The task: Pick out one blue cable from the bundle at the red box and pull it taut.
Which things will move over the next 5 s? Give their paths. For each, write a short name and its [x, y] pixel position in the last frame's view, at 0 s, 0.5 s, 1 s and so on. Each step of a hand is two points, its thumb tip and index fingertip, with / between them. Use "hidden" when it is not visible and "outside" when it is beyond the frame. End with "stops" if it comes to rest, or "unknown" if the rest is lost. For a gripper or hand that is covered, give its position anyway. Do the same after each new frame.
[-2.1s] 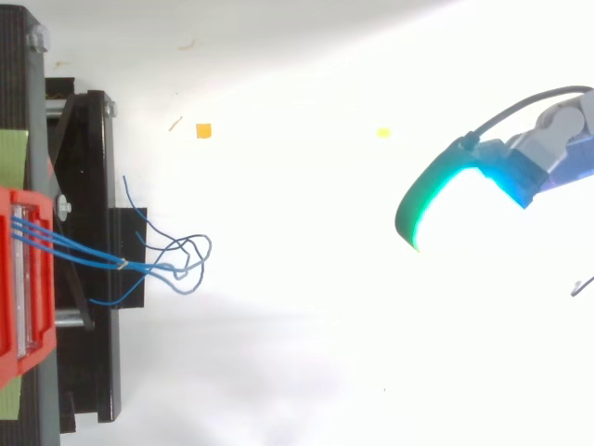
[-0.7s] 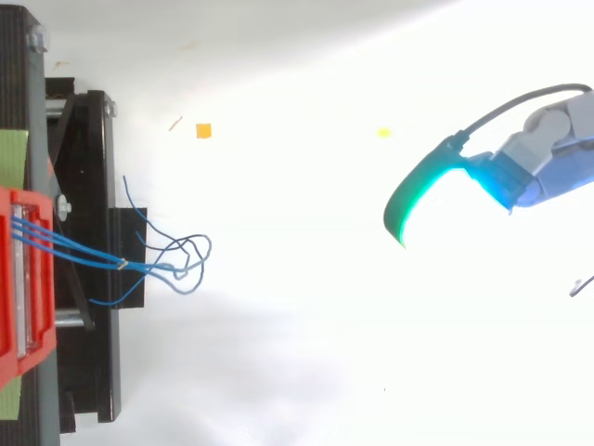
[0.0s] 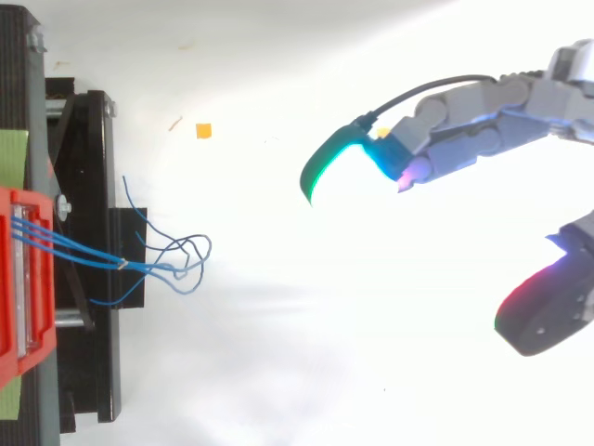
robot hand: [495, 330]/[316, 204] [400, 312]/[264, 197] [328, 306]/[213, 193] [265, 305]/[169, 199] [234, 308]/[143, 213] [209, 304]/[119, 222] [195, 302]/[104, 231] [192, 305]/[97, 240] [185, 316]/[95, 262] [178, 331]/[97, 286] [175, 332]/[101, 292]

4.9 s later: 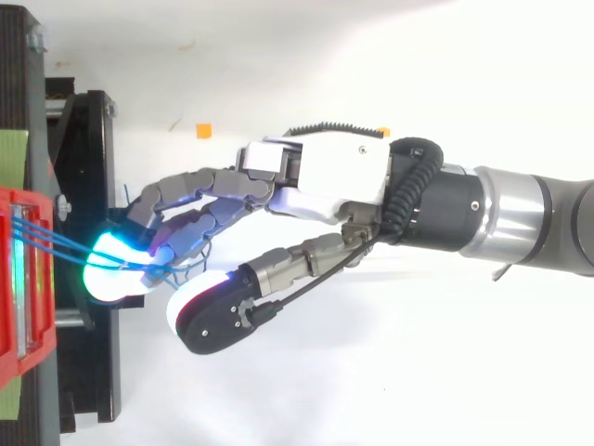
blue cable bundle: [126, 258] [127, 259] [128, 259] [129, 259] [130, 258] [133, 256] [138, 259] [143, 264] [145, 269] [147, 272] [159, 280]
robot hand: [175, 333]/[100, 291] [172, 331]/[105, 295] [165, 318]/[108, 295] [158, 305]/[111, 295] [153, 293]/[117, 295] [149, 283]/[127, 296] [149, 290]/[134, 303] [156, 310]/[136, 312] [158, 320]/[136, 318] [153, 324]/[135, 322] [164, 336]/[148, 332]

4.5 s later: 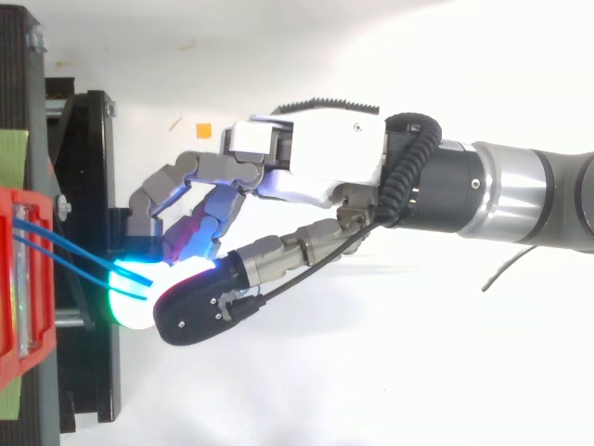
blue cable bundle: [147, 272] [159, 280] [171, 289] [181, 294] [186, 297] [186, 297] [183, 300] stops
robot hand: [153, 324]/[135, 322] [164, 336]/[148, 332] [174, 348]/[160, 342] [189, 360]/[177, 349] [204, 369]/[193, 353] [206, 370]/[194, 352] [220, 381]/[196, 353] [239, 396]/[195, 354] [231, 389]/[192, 353] [216, 375]/[191, 353] [227, 387]/[195, 355]

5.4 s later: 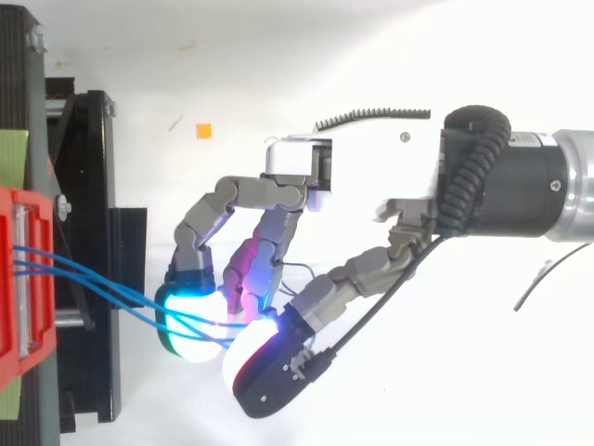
blue cable bundle: [180, 303] [180, 301] [180, 299] [182, 298] [181, 299] [181, 300] [181, 300] [184, 299] [183, 295] [182, 292] [179, 289]
robot hand: [236, 397]/[198, 357] [222, 383]/[197, 357] [211, 374]/[197, 357] [213, 379]/[197, 356] [216, 381]/[197, 356] [212, 376]/[197, 357] [210, 374]/[197, 357] [224, 389]/[198, 356] [214, 379]/[200, 355] [204, 368]/[202, 355] [228, 391]/[200, 353]

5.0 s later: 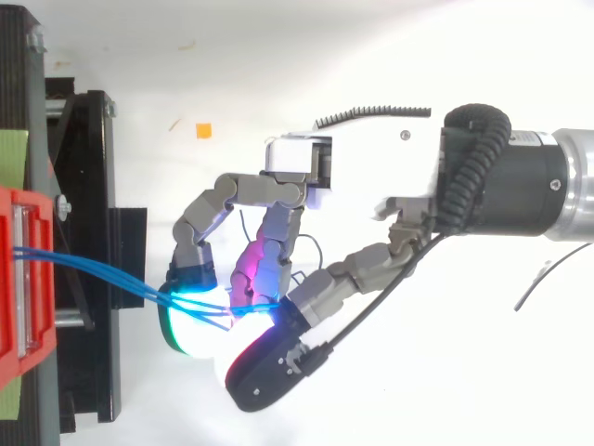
blue cable bundle: [179, 289] [180, 285] [180, 282] [179, 280] [179, 278] [178, 277] [177, 277] [177, 277] [177, 278] [176, 280] [177, 294]
robot hand: [228, 391]/[200, 353] [190, 337]/[197, 352] [193, 344]/[196, 345] [196, 350]/[195, 337] [197, 350]/[193, 333] [194, 339]/[189, 334] [191, 328]/[186, 335] [190, 334]/[187, 336] [189, 341]/[189, 337] [189, 349]/[191, 340] [207, 376]/[193, 347]

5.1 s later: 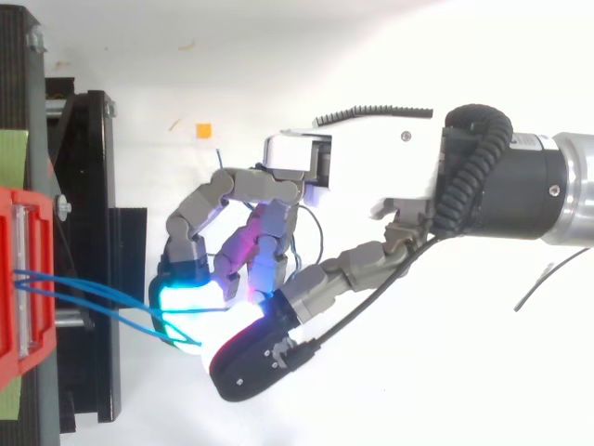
blue cable bundle: [177, 296] [186, 300] [190, 306] [182, 303] [181, 299] [180, 296] [178, 294] [172, 298] [172, 294] [173, 291] [174, 288]
robot hand: [212, 382]/[193, 348] [236, 401]/[197, 352] [242, 413]/[196, 353] [229, 405]/[192, 353] [221, 401]/[186, 353] [211, 393]/[179, 354] [200, 382]/[172, 358] [215, 401]/[176, 361] [202, 386]/[172, 360] [189, 370]/[168, 359] [179, 358]/[165, 358]

